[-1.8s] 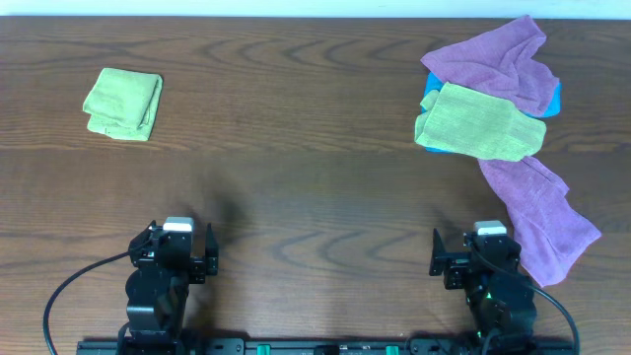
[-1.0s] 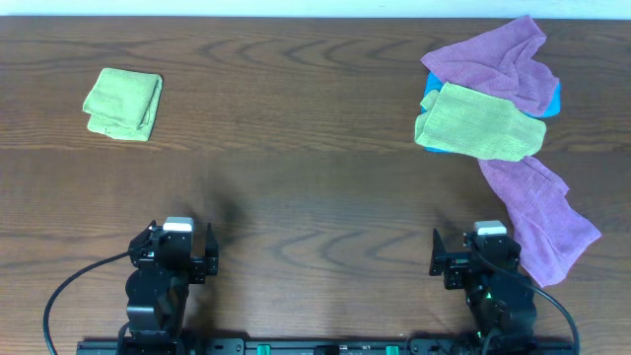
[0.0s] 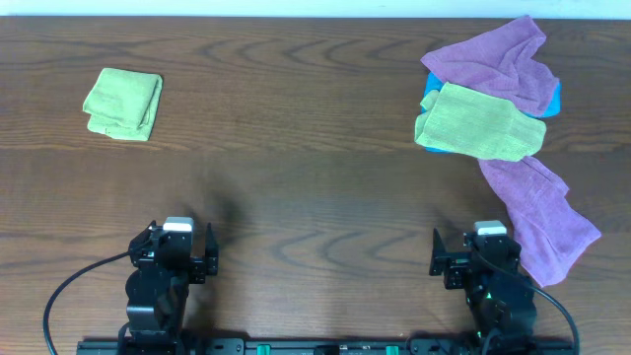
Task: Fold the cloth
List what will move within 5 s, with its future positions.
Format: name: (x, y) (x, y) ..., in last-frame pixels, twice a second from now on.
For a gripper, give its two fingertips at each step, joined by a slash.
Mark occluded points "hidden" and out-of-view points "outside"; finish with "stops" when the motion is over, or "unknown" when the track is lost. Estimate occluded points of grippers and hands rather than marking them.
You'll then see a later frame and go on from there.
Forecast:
purple cloth: (540, 213) (540, 213) (540, 213) (540, 213) (540, 213) (538, 212) (537, 211) (449, 185) (304, 141) (239, 200) (230, 217)
green cloth: (479, 123) (479, 123) (479, 123) (479, 123) (479, 123) (479, 123) (479, 123) (474, 126) (465, 131) stops
robot's right gripper: (436, 231)/(488, 227) (448, 203)/(486, 215) (439, 181)/(478, 201) (488, 181)/(537, 206) (512, 192)/(556, 220) (500, 186)/(542, 212) (512, 205)/(515, 207) (477, 191)/(477, 191) (314, 146)/(314, 146) (331, 167)/(373, 169) (298, 211)/(332, 193)

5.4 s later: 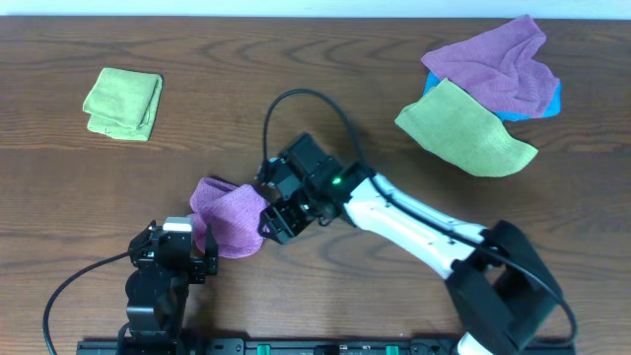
purple cloth: (230, 217) (262, 198) (295, 178) (307, 178) (317, 177) (317, 177) (317, 177) (318, 178) (321, 183) (325, 191) (331, 211)
robot's right gripper: (259, 232)/(281, 214) (252, 215)/(252, 215) (336, 146)/(337, 146) (360, 153)/(398, 151) (321, 164)/(347, 152) (327, 188)/(343, 180) (308, 214)/(324, 202) (310, 215)/(326, 202) (318, 210)/(322, 207) (339, 231)/(339, 231) (337, 232)/(337, 232)

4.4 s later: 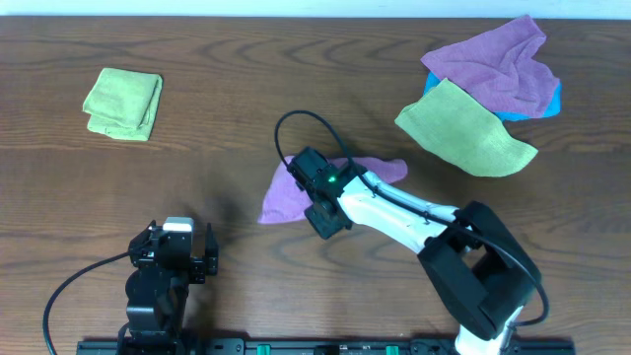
purple cloth: (323, 187) (330, 207) (337, 228) (337, 231) (323, 171) (358, 133) (351, 169) (266, 183) (263, 182) (258, 184) (253, 186)
robot's right gripper: (334, 221)/(334, 221) (337, 235)/(337, 235) (340, 243)/(340, 243) (334, 246)/(334, 246) (356, 127)/(356, 127) (317, 112)/(317, 112) (352, 110)/(352, 110) (360, 147)/(360, 147) (283, 145)/(307, 143) (317, 170)/(325, 168) (312, 202)/(312, 202)

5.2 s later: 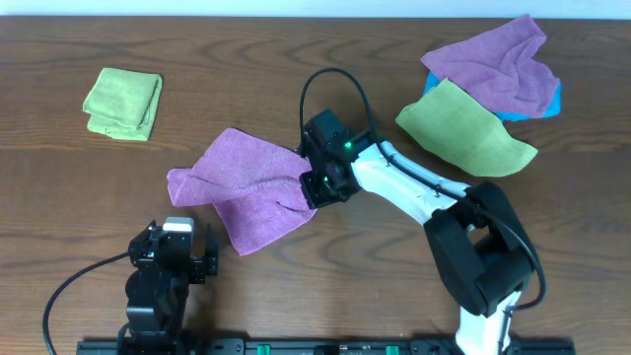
purple cloth: (250, 187) (250, 187) (263, 186) (294, 183) (325, 180) (344, 178) stops
robot's left gripper: (157, 221)/(208, 226) (157, 221)/(208, 226) (157, 221)/(208, 226) (157, 221)/(208, 226) (157, 221)/(208, 226) (157, 221)/(208, 226) (157, 221)/(208, 226) (163, 220)/(213, 226) (219, 217)/(251, 225) (230, 167)/(268, 173) (279, 129)/(316, 151)
robot's right gripper: (311, 199)/(311, 199) (318, 192)/(318, 192) (305, 213)/(305, 213) (390, 181)/(390, 181) (410, 173)/(410, 173) (416, 166)/(441, 170) (421, 248)/(447, 247) (413, 256)/(454, 252) (408, 246)/(449, 240) (393, 214)/(429, 210) (407, 226)/(445, 218)

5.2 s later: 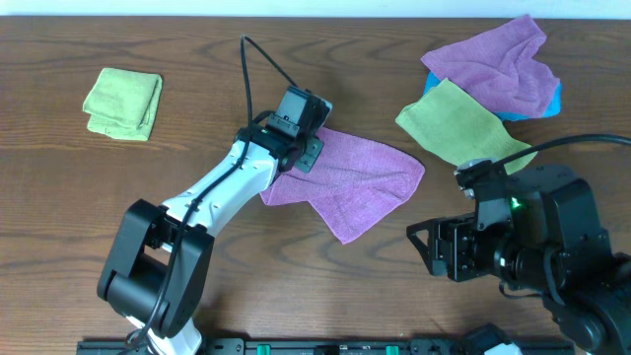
purple cloth: (344, 178) (344, 178) (344, 178) (325, 170) (287, 158) (280, 156) (284, 161) (289, 169) (295, 178) stops
robot's left gripper: (303, 138)/(307, 141) (319, 129)/(319, 129) (314, 138)/(314, 138) (270, 138)/(270, 139) (227, 146)/(228, 146) (228, 146)/(228, 147) (228, 147)/(229, 147) (229, 145)/(229, 146) (229, 146)/(229, 147) (226, 129)/(231, 130) (267, 211)/(268, 211)
robot's right gripper: (409, 231)/(447, 224) (411, 232)/(449, 224) (411, 233)/(450, 225) (409, 236)/(448, 228) (342, 171)/(342, 171) (320, 178)/(320, 178) (318, 195)/(318, 195) (377, 211)/(377, 211) (383, 217)/(383, 217) (383, 182)/(383, 182) (404, 179)/(406, 179)

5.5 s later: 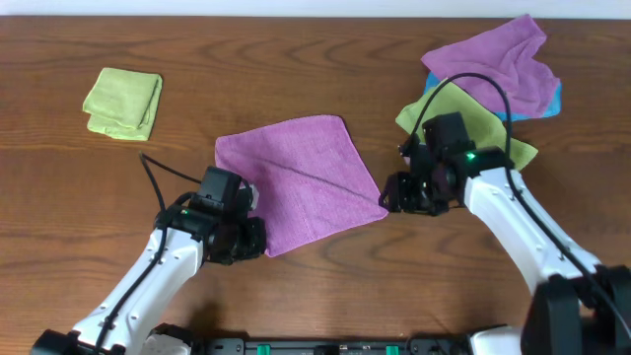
robot's left gripper: (264, 245)/(266, 244) (254, 253)/(272, 247) (261, 252)/(273, 243) (267, 248)/(268, 247) (267, 249)/(268, 248) (267, 249)/(268, 248) (267, 248)/(268, 248) (264, 258)/(264, 257) (245, 258)/(245, 258) (240, 195)/(240, 195) (236, 181)/(237, 181)
robot's right gripper: (380, 203)/(401, 205) (378, 206)/(397, 209) (376, 207)/(394, 209) (375, 204)/(394, 207) (376, 209)/(392, 211) (376, 207)/(390, 209) (381, 211)/(382, 211) (393, 219)/(393, 219) (386, 220)/(386, 220) (368, 170)/(368, 170) (365, 163)/(365, 163)

